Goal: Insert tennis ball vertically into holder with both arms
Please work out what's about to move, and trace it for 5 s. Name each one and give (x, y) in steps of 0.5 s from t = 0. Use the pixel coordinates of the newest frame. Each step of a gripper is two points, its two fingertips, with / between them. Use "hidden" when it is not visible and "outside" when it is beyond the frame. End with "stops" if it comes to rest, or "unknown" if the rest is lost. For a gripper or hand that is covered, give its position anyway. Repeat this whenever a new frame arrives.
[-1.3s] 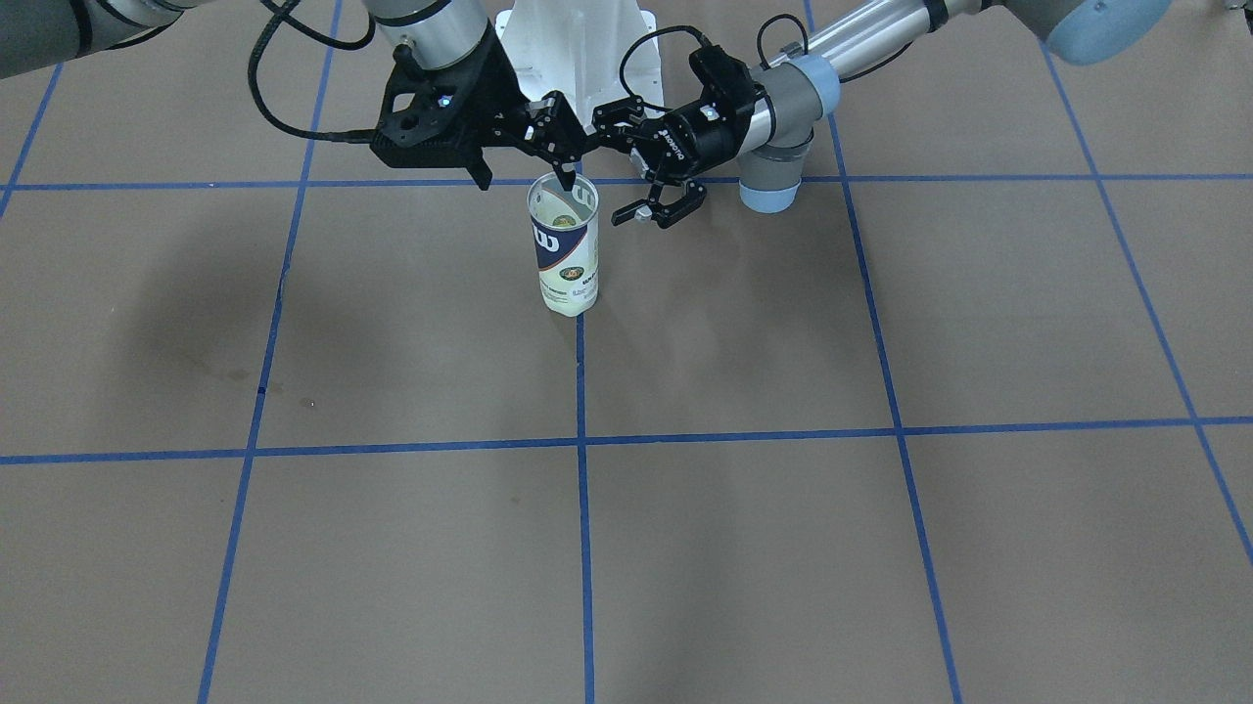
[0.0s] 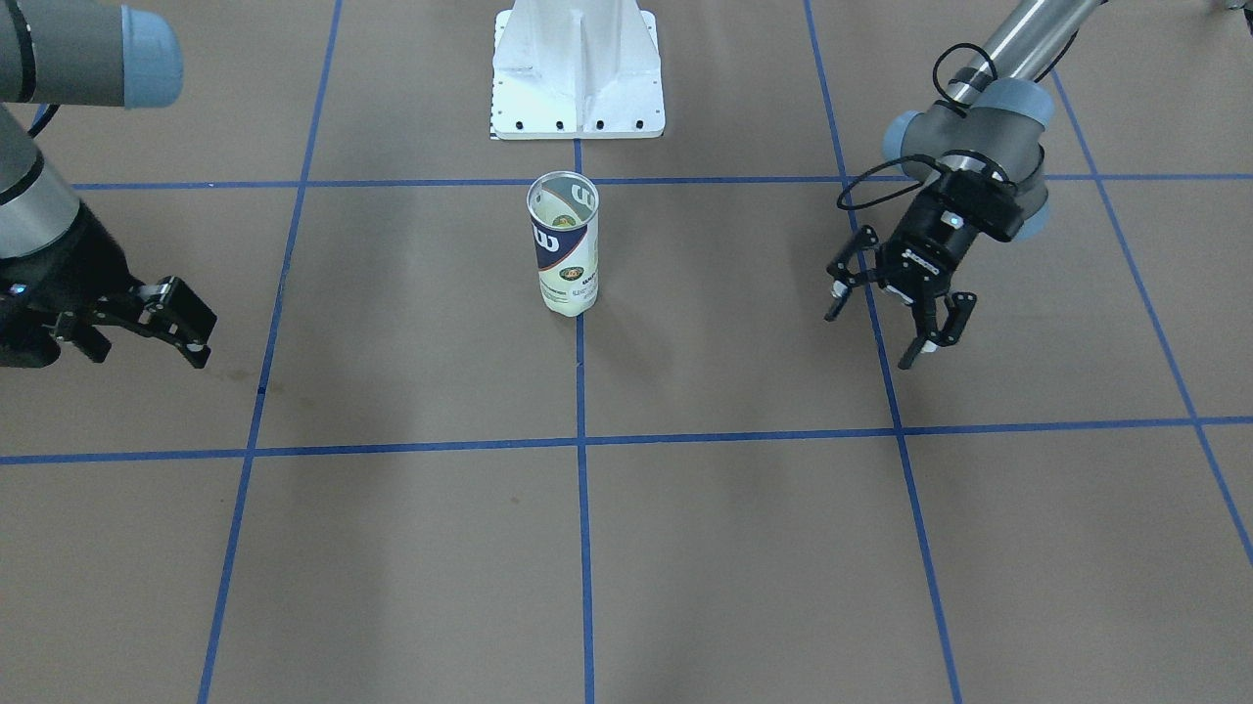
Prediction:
robot's left gripper: (897, 367)/(829, 322) (1086, 429)/(1012, 400) (1226, 393)/(1149, 373) outside/(1203, 331) outside/(1217, 303) outside/(1222, 267) outside/(1218, 258) outside/(1215, 255) outside/(1212, 250) outside/(1207, 255) outside/(1207, 271)
robot's right gripper: (204, 360)/(112, 356) (82, 440)/outside outside outside outside outside outside outside outside outside outside

